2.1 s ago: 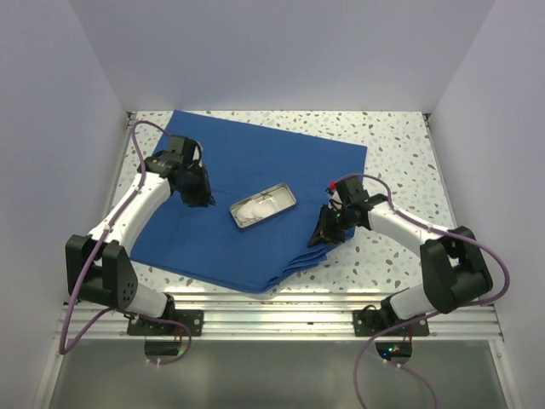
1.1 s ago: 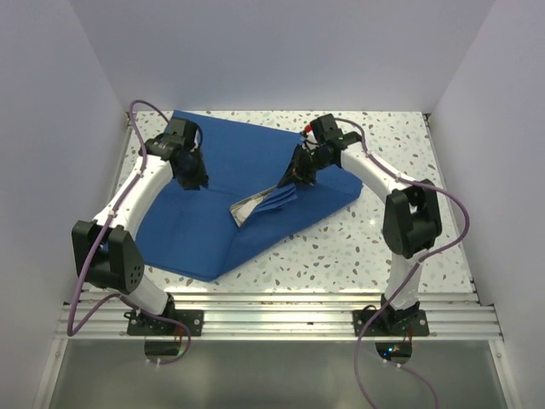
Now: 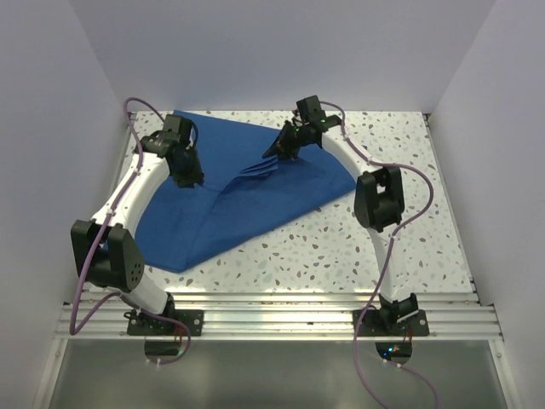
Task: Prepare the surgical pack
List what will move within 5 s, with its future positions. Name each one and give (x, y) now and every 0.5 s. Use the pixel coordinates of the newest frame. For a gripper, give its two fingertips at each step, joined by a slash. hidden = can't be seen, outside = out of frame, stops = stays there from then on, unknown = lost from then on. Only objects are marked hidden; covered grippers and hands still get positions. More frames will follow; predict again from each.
robot's left gripper: (194, 185)/(201, 184) (195, 186)/(201, 184) (194, 185)/(201, 184) (194, 185)/(201, 184) (194, 187)/(201, 185) (193, 189)/(200, 187) (194, 189)/(201, 188) (194, 190)/(201, 188) (194, 190)/(201, 188) (196, 196)/(196, 196) (193, 207)/(193, 207)
robot's right gripper: (265, 157)/(266, 158) (255, 155)/(256, 155) (251, 149)/(252, 149) (252, 149)/(253, 150) (258, 144)/(258, 145) (252, 147)/(252, 148) (249, 147)/(250, 149) (245, 146)/(249, 152) (237, 137)/(248, 153) (293, 129)/(294, 130) (327, 158)/(327, 158)

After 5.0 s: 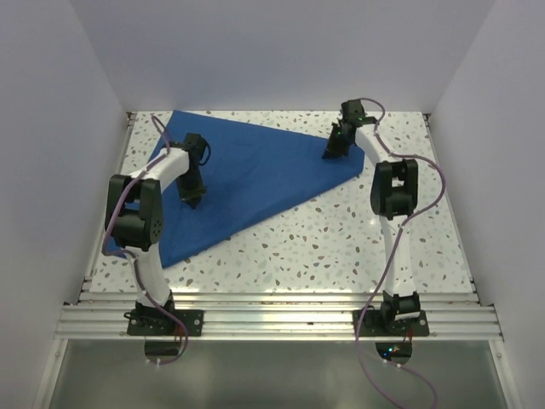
blue surgical drape: (227, 182) (235, 185) (240, 186) stops
robot's left gripper: (193, 207)/(193, 207) (193, 206)/(193, 206) (198, 205)/(199, 205) (203, 193)/(209, 191) (247, 163)/(254, 163) (243, 170)/(253, 172) (241, 165)/(253, 168) (244, 172)/(254, 174) (244, 174)/(244, 174) (239, 175)/(239, 175) (220, 169)/(232, 169)
robot's right gripper: (326, 157)/(326, 157) (346, 178)/(346, 178) (360, 211)/(360, 211) (331, 174)/(342, 178) (323, 177)/(338, 183) (324, 185)/(340, 193) (325, 187)/(341, 195) (326, 188)/(343, 198) (329, 189)/(344, 198) (330, 189)/(345, 197) (332, 181)/(348, 189)

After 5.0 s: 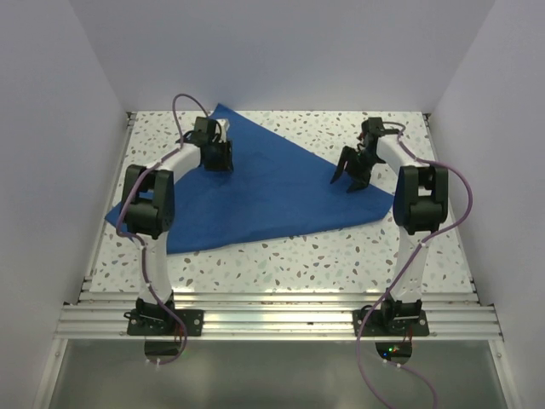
blue surgical drape: (244, 187) (244, 187) (244, 187) (244, 187) (243, 187) (243, 187) (237, 187) (227, 187) (223, 187) (221, 187) (218, 187)
robot's left gripper: (222, 169)/(233, 169) (204, 162)/(220, 161) (197, 187)/(211, 186) (189, 188)/(203, 186) (185, 188)/(200, 186) (203, 202)/(205, 202) (208, 212)/(208, 212) (207, 211)/(207, 211) (205, 210)/(205, 210) (193, 211)/(193, 211) (189, 225)/(189, 225)
robot's right gripper: (332, 183)/(348, 191) (333, 176)/(352, 185) (376, 191)/(394, 204) (380, 189)/(397, 201) (382, 189)/(394, 197) (384, 194)/(384, 195) (354, 167)/(354, 167) (294, 156)/(295, 156) (250, 163)/(251, 164) (230, 172)/(231, 172) (215, 183)/(216, 183)

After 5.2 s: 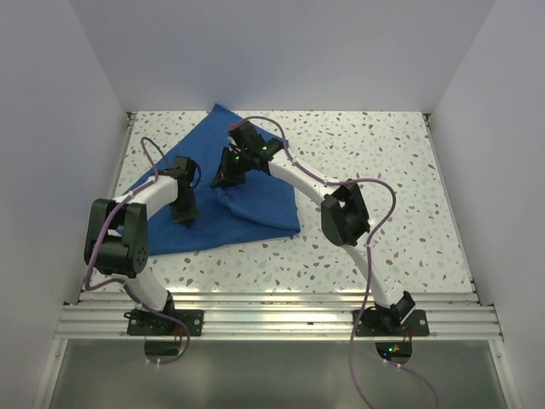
blue surgical drape: (217, 187) (217, 187) (217, 187) (217, 187) (215, 187) (211, 186) (210, 186) (215, 186) (229, 185) stops
robot's left gripper: (188, 225)/(188, 225) (186, 223)/(186, 223) (187, 214)/(199, 212) (203, 215)/(215, 211) (205, 208)/(205, 208) (194, 211)/(196, 211) (184, 210)/(184, 210) (204, 218)/(204, 218) (202, 212)/(215, 210) (134, 203)/(153, 193) (111, 212)/(130, 202)
robot's right gripper: (212, 188)/(213, 188) (195, 194)/(209, 199) (236, 171)/(253, 177) (278, 169)/(297, 174) (281, 181)/(299, 185) (274, 189)/(293, 192) (256, 201)/(266, 202) (270, 215)/(274, 216) (289, 207)/(295, 208) (277, 197)/(293, 199) (278, 219)/(296, 221)

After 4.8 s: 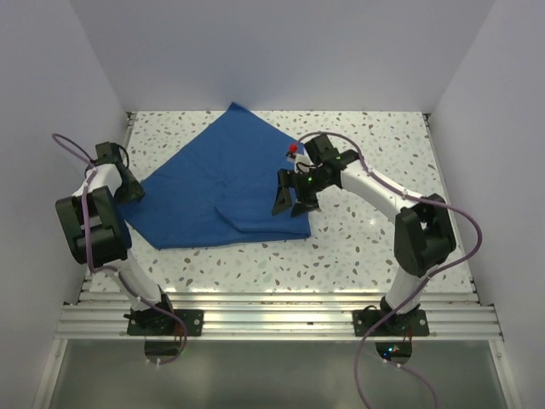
blue surgical drape: (227, 185) (227, 185) (227, 184) (227, 184) (227, 184) (227, 183) (227, 181) (231, 181) (237, 180) (248, 179) (258, 179)
robot's left gripper: (118, 212)/(137, 202) (110, 207)/(128, 199) (123, 201)/(130, 197) (114, 209)/(132, 198) (117, 210)/(133, 198) (119, 202)/(135, 192) (123, 196)/(134, 190) (132, 198)/(132, 198) (167, 165)/(167, 165) (238, 158)/(238, 158) (283, 165)/(283, 165)
robot's right gripper: (274, 213)/(291, 215) (279, 219)/(297, 220) (281, 219)/(300, 220) (281, 217)/(300, 218) (281, 217)/(300, 219) (285, 217)/(303, 219) (286, 217)/(305, 220) (285, 215)/(304, 218) (285, 215)/(304, 218) (283, 212)/(301, 217) (283, 215)/(295, 221)

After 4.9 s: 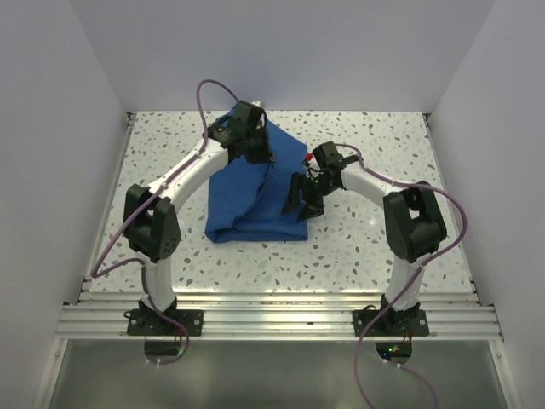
robot's left gripper: (274, 159)/(274, 159) (295, 165)/(295, 165) (300, 173)/(300, 173) (302, 178)/(302, 178) (304, 182)/(304, 182) (306, 181)/(306, 181) (296, 177)/(314, 177) (252, 165)/(252, 165) (240, 178)/(240, 178) (248, 178)/(248, 178) (238, 192)/(238, 192)
robot's right gripper: (283, 213)/(297, 219) (287, 214)/(297, 220) (307, 215)/(318, 221) (306, 223)/(316, 230) (304, 226)/(314, 232) (302, 228)/(312, 234) (307, 216)/(317, 222) (304, 180)/(314, 185) (295, 183)/(302, 188) (282, 167)/(284, 169) (284, 190)/(286, 192)

